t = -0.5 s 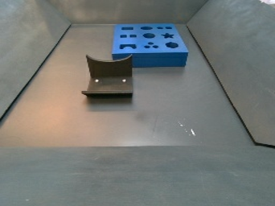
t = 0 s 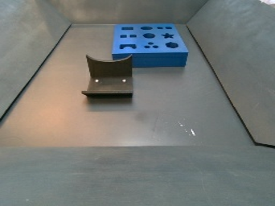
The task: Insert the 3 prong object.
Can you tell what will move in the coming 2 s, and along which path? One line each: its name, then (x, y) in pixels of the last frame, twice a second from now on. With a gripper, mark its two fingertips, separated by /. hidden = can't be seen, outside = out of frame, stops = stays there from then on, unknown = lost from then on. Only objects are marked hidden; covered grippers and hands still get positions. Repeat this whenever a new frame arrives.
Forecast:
red three-prong peg: hidden (161, 2) (156, 12) (150, 21) (150, 24)
robot gripper: outside outside (148, 8)/(168, 10) (142, 20)/(161, 22) (143, 23)/(161, 26)

